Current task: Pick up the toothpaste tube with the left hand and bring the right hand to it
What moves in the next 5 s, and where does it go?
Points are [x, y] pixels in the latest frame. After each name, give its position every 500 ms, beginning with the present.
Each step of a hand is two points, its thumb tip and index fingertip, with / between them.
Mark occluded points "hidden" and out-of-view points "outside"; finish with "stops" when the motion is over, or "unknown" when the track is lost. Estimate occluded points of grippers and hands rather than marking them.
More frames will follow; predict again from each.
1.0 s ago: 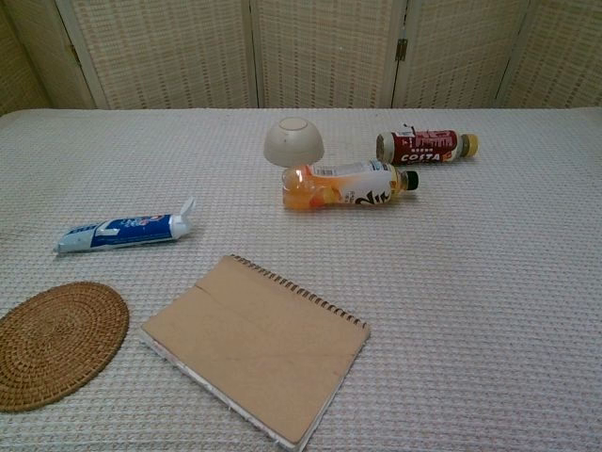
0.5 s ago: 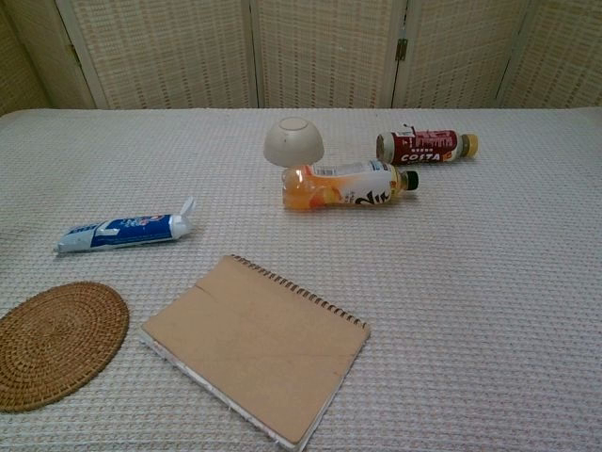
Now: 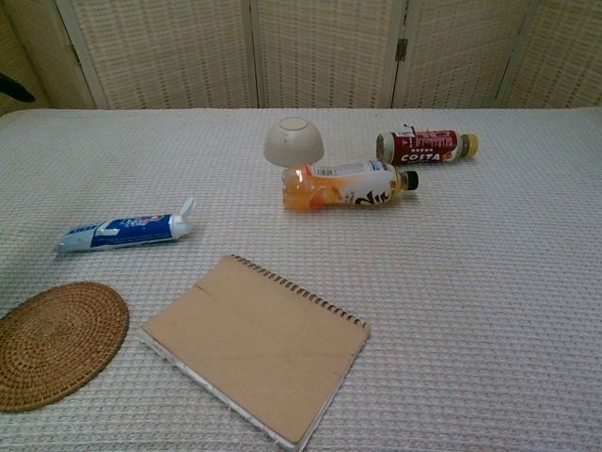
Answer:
blue toothpaste tube: [127, 232] [127, 232] [127, 232] [123, 227] [122, 227] [123, 225] [127, 221] [155, 187] [211, 189] [264, 184] [286, 181]
left robot hand: [0, 174]/[34, 100] [93, 213]/[129, 151] [120, 239]/[152, 187] [113, 236]/[137, 193] [121, 240]/[140, 208] [120, 237]/[132, 214] [128, 232]/[134, 209] [154, 200]/[163, 173] [210, 201]/[221, 174] [261, 196]/[273, 168] [283, 195]/[293, 165]
right robot hand: outside outside outside outside outside outside outside outside [570, 151]/[502, 54] [445, 168]/[385, 101] [410, 180]/[355, 118]

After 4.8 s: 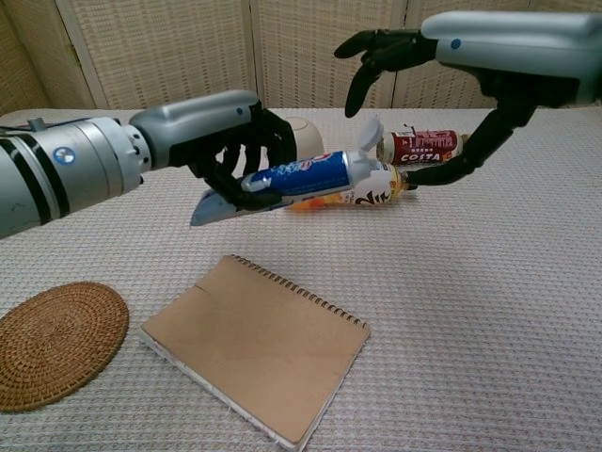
blue toothpaste tube: [284, 184] [289, 176] [293, 165] [298, 157] [304, 151] [306, 140] [304, 137] [299, 133] [298, 128] [264, 144] [235, 170]
left robot hand: [281, 198]/[292, 168] [286, 191]/[295, 160] [288, 181]/[297, 148] [293, 173]/[300, 139] [301, 169]/[306, 133] [303, 160]/[306, 122] [302, 155]/[305, 118] [299, 151]/[301, 112] [300, 145]/[302, 106] [264, 160]/[270, 122] outside
right robot hand: [404, 178]/[348, 116] [419, 183]/[365, 121] [432, 166]/[377, 98] [412, 125]/[363, 50] [348, 74]/[315, 2] [315, 57]/[291, 3] [294, 37]/[282, 1] [277, 8]/[273, 0] [306, 0]/[287, 0] [381, 0]/[348, 0] outside

